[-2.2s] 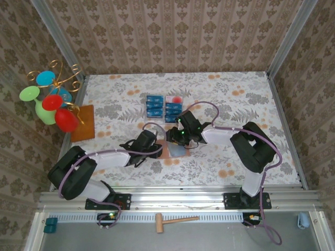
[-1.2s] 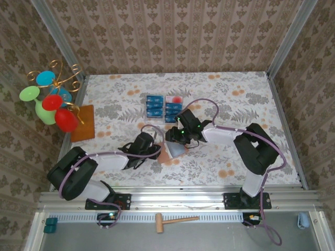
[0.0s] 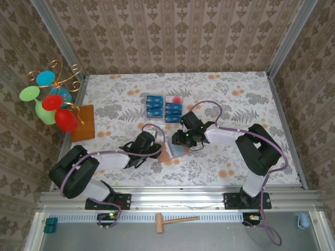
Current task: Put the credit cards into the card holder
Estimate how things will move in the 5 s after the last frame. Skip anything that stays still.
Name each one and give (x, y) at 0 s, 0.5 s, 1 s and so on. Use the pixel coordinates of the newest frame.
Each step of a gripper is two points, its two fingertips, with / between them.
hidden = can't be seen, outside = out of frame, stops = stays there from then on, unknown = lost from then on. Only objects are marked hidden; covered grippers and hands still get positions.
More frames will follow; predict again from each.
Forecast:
robot's left gripper: (154, 147)/(159, 147) (155, 145)/(160, 146) (155, 143)/(163, 145) (149, 138)/(161, 140) (154, 145)/(166, 150) (159, 144)/(171, 149) (159, 148)/(171, 153) stops

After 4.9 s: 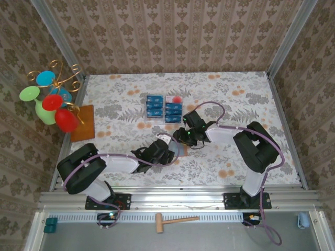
robot's left gripper: (162, 148)/(171, 152) (161, 147)/(172, 152) (147, 136)/(160, 139) (140, 137)/(153, 138) (142, 140)/(154, 142) (145, 145)/(157, 147) (146, 143)/(159, 146) (150, 147)/(162, 150) stops
robot's right gripper: (174, 140)/(180, 142) (172, 140)/(178, 142) (165, 140)/(171, 142) (157, 141)/(163, 142) (158, 144)/(164, 145) (159, 136)/(165, 138) (159, 139)/(165, 141) (160, 140)/(166, 142) (167, 116)/(174, 119) (176, 105)/(184, 106) (177, 102)/(185, 103)

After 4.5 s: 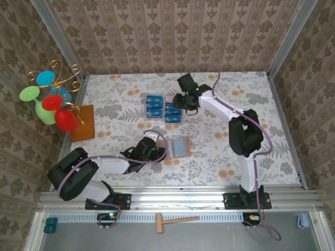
clear display stand with cards: (164, 109) (164, 109) (165, 109) (170, 108) (182, 109) (197, 113) (203, 116) stops
blue credit card: (173, 119) (174, 119) (174, 119) (178, 119) (190, 120) (203, 125) (207, 128) stops
robot's right gripper: (176, 105)/(184, 106) (177, 102)/(185, 103) (178, 103)/(185, 103) (184, 102)/(192, 103) (196, 104)/(204, 105) (216, 114)/(224, 116) (212, 116)/(219, 117) (205, 125)/(211, 124) (205, 124)/(211, 123) (206, 127)/(211, 126) (207, 128)/(211, 127)

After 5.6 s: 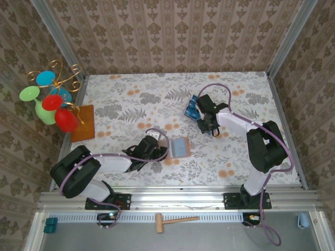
blue credit card: (205, 130) hidden hidden (193, 121) (187, 129) (180, 138) (176, 143) (175, 145) stops
robot's left gripper: (153, 146)/(165, 149) (153, 146)/(165, 149) (153, 146)/(165, 149) (152, 146)/(164, 150) (151, 146)/(163, 149) (150, 148)/(162, 151) (150, 148)/(162, 151) (150, 148)/(162, 151) (148, 148)/(160, 151) stops
robot's right gripper: (206, 127)/(207, 127) (204, 126)/(204, 126) (203, 123)/(203, 123) (198, 118)/(198, 118) (184, 135)/(184, 135) (181, 140)/(181, 140) (180, 145)/(180, 145) stops

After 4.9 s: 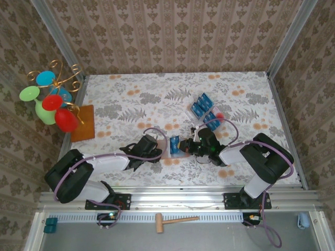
robot's left gripper: (146, 149)/(158, 152) (146, 149)/(158, 152) (147, 149)/(158, 152) (147, 149)/(158, 152) (147, 149)/(158, 152) (147, 149)/(158, 152) (147, 149)/(159, 152) (147, 149)/(159, 152) (152, 138)/(164, 143) (151, 144)/(162, 150) (151, 145)/(162, 151)

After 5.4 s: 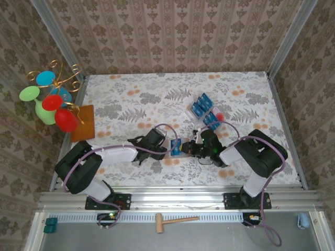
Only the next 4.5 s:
blue credit card: (176, 147) (174, 147) (173, 147) (172, 148) stops
robot's left gripper: (151, 145)/(162, 151) (151, 145)/(162, 151) (151, 145)/(162, 151) (151, 145)/(162, 151) (151, 145)/(162, 150) (145, 145)/(157, 149) (141, 147)/(153, 150) stops
robot's right gripper: (180, 148)/(180, 148) (179, 149)/(179, 149) (177, 149)/(177, 149) (176, 149)/(176, 149) (176, 147)/(180, 149) (179, 145)/(179, 145) (177, 146)/(177, 146) (175, 148)/(175, 148) (172, 149)/(172, 149) (174, 146)/(174, 146)

